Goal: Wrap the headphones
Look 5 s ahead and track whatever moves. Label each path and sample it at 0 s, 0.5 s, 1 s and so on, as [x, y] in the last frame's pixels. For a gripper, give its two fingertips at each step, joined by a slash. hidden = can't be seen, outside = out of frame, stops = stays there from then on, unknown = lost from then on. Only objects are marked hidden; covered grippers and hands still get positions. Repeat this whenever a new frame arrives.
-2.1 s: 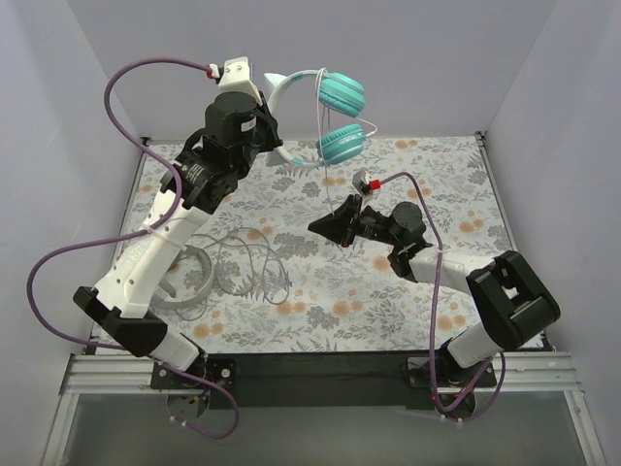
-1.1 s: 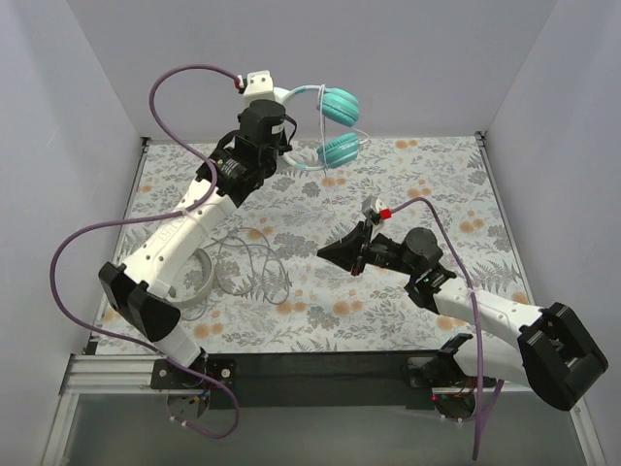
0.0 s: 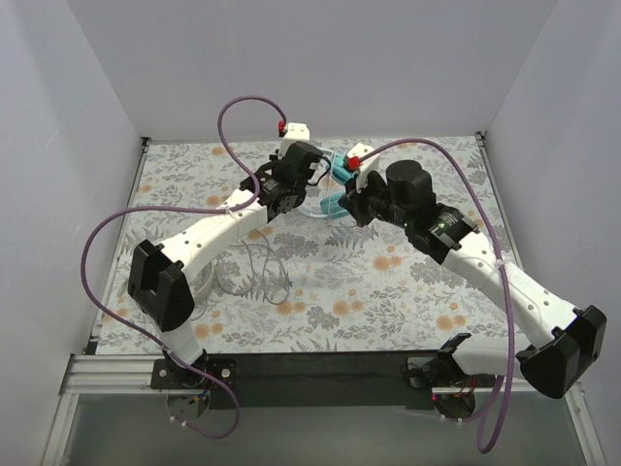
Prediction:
teal cat-ear headphones: [332, 184] [340, 203] [340, 205] [340, 206] [340, 207] [341, 210] [342, 211] [343, 212] stops
robot's left gripper: [283, 179]/[288, 179] [299, 191]/[303, 192] [297, 197]/[302, 198] [296, 197]/[300, 198] [295, 198]/[300, 199] [296, 200]/[300, 201] [297, 201]/[301, 202] [299, 201]/[304, 202] [302, 203]/[307, 204] [305, 206]/[310, 207] [308, 203]/[313, 204]
robot's right gripper: [338, 201]/[338, 201] [350, 192]/[350, 192] [355, 187]/[355, 187] [355, 185]/[355, 185] [356, 178]/[356, 178] [360, 172]/[360, 172] [364, 167]/[364, 167] [362, 169]/[362, 169] [371, 175]/[371, 175] [366, 175]/[366, 175] [359, 187]/[359, 187]

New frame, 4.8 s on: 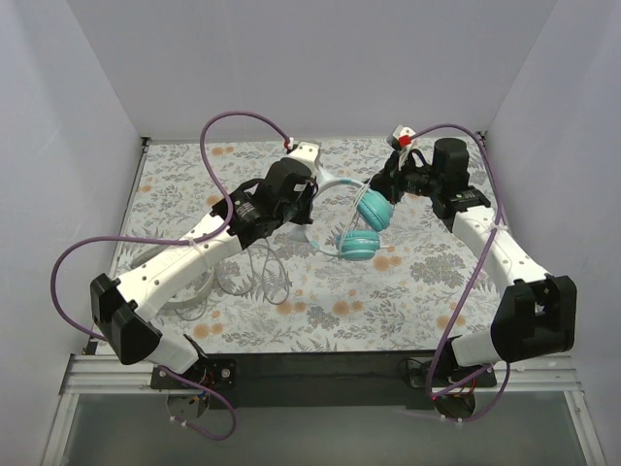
teal cat-ear headphones: [346, 216] [348, 210] [346, 205] [345, 202] [345, 196] [347, 190] [349, 187] [349, 185] stops
robot's left gripper: [307, 205]/[312, 207] [309, 201]/[313, 202] [307, 198]/[312, 198] [305, 196]/[310, 196] [306, 190]/[311, 191] [307, 183]/[312, 183] [308, 180]/[313, 180] stops
robot's right gripper: [362, 184]/[362, 184] [357, 196]/[357, 196] [350, 202]/[350, 202] [347, 206]/[347, 206] [346, 199]/[348, 197] [350, 191]/[354, 189] [353, 190]/[359, 187] [356, 189]/[362, 186] [359, 193]/[366, 190] [364, 191]/[370, 189] [364, 191]/[367, 190]

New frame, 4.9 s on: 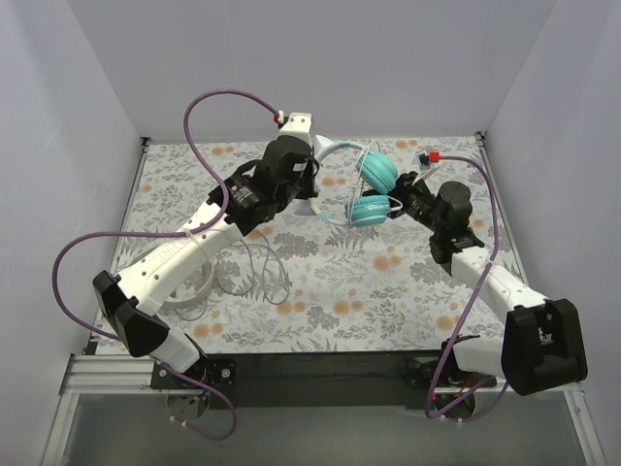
teal cat-ear headphones: [350, 183] [352, 182] [351, 176] [351, 174] [349, 170] [346, 166] stops
robot's left gripper: [309, 176]/[314, 177] [310, 176]/[315, 176] [310, 172]/[315, 172] [311, 173]/[315, 173] [310, 175]/[314, 174] [313, 177]/[316, 175] [314, 171]/[317, 170] [315, 170]/[318, 169] [315, 170]/[318, 169] [314, 170]/[319, 168] [310, 170]/[325, 164]
robot's right gripper: [364, 192]/[367, 191] [364, 193]/[364, 193] [360, 202]/[360, 202] [358, 208]/[358, 208] [355, 197]/[355, 197] [353, 193]/[353, 193] [353, 188]/[353, 188] [354, 187]/[354, 188] [356, 187]/[356, 188] [359, 191]/[361, 194] [365, 189]/[367, 194]

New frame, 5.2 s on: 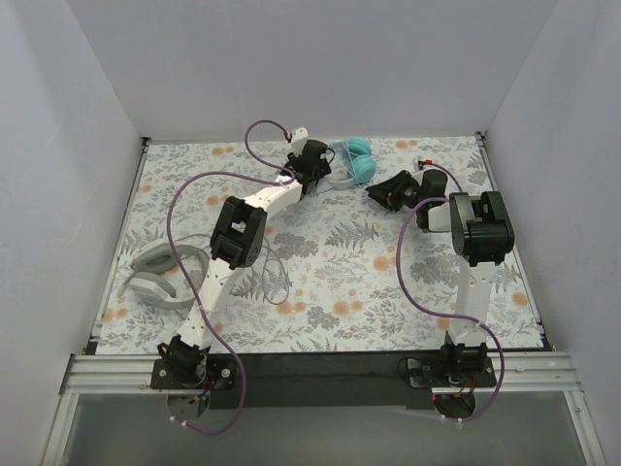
white and grey headphones: [170, 276] [170, 276] [170, 276] [170, 276] [170, 276] [170, 276] [170, 276] [171, 276] [193, 272] [231, 262] [232, 266]
robot's left gripper: [308, 171]/[321, 165] [304, 166]/[319, 160] [298, 158]/[312, 151] [288, 160]/[302, 152] [291, 184]/[306, 176] [284, 219]/[303, 214] [229, 230]/[248, 218] [198, 269]/[211, 257] [223, 269]/[227, 267] [267, 245]/[271, 244] [254, 259]/[273, 258]
robot's right gripper: [367, 188]/[369, 193] [371, 187]/[373, 192] [373, 184]/[375, 188] [374, 179]/[377, 183] [387, 176]/[402, 182] [404, 206]/[430, 208] [401, 235]/[426, 237] [395, 244]/[420, 246] [393, 246]/[417, 247] stops

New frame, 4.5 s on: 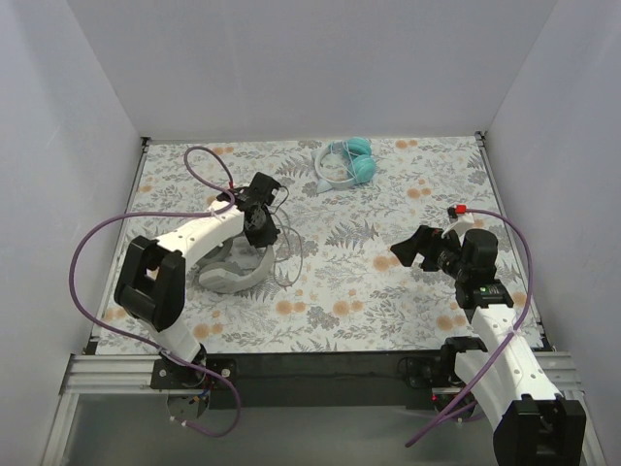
white and grey headphones: [231, 262] [232, 266] [235, 267] [255, 242] [296, 221] [298, 255] [285, 257] [275, 260] [266, 262] stops
robot's left gripper: [267, 245]/[271, 244] [254, 259]/[273, 258] [262, 270]/[275, 272] [301, 222]/[305, 222] [332, 217]/[335, 216] [316, 241]/[317, 240] [283, 252]/[286, 249] [250, 266]/[261, 256] [245, 284]/[255, 275] [231, 265]/[249, 253] [227, 267]/[241, 260]
robot's right gripper: [392, 246]/[416, 247] [391, 249]/[414, 250] [390, 251]/[414, 252] [389, 252]/[412, 253] [384, 247]/[406, 246] [350, 261]/[370, 255] [310, 266]/[333, 257] [288, 267]/[313, 258] [291, 263]/[317, 254] [299, 257]/[327, 248] [305, 249]/[334, 239]

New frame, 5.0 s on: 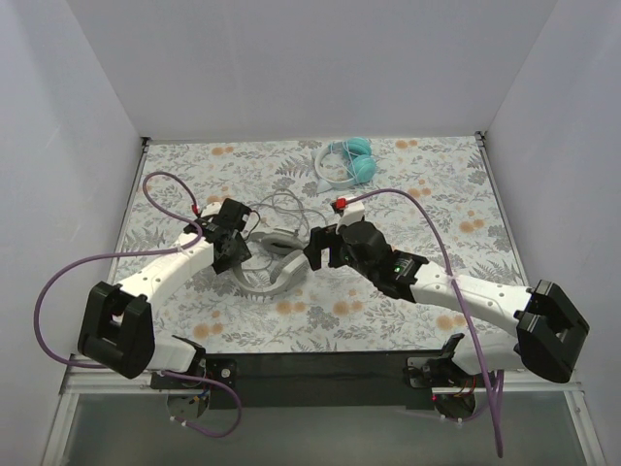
white and grey headphones: [271, 262] [269, 263] [268, 265] [267, 265] [272, 254] [274, 242] [275, 238] [283, 224] [295, 180] [302, 157] [305, 128]
robot's left gripper: [227, 267]/[241, 260] [230, 269]/[245, 262] [223, 270]/[240, 262] [223, 276]/[240, 269] [235, 268]/[238, 267] [231, 255]/[234, 254] [232, 249]/[236, 248] [238, 238]/[241, 237] [252, 185]/[255, 184] [260, 173]/[264, 171] [263, 142]/[267, 140]
robot's right gripper: [305, 249]/[333, 239] [308, 248]/[337, 238] [308, 248]/[337, 238] [310, 248]/[339, 239] [308, 250]/[337, 238] [284, 202]/[316, 190] [320, 211]/[352, 202] [363, 171]/[396, 166] [351, 201]/[370, 187] [310, 203]/[322, 178] [307, 183]/[309, 180]

